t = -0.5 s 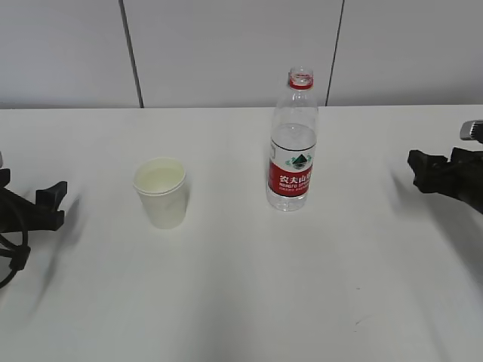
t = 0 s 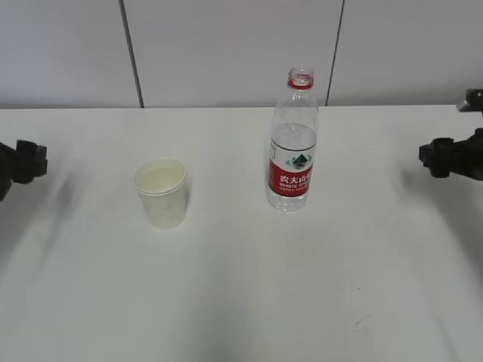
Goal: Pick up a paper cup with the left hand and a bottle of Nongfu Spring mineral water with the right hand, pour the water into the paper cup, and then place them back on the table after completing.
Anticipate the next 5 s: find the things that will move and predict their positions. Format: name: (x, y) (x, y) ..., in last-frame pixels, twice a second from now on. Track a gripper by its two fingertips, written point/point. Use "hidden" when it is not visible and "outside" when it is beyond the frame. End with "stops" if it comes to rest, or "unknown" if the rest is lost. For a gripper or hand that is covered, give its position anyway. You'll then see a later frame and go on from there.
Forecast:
robot's left gripper: outside/(39, 148) outside/(28, 140) outside/(8, 151) outside outside outside outside stops
robot's right gripper: (425, 156)/(462, 152) outside outside outside outside outside outside stops

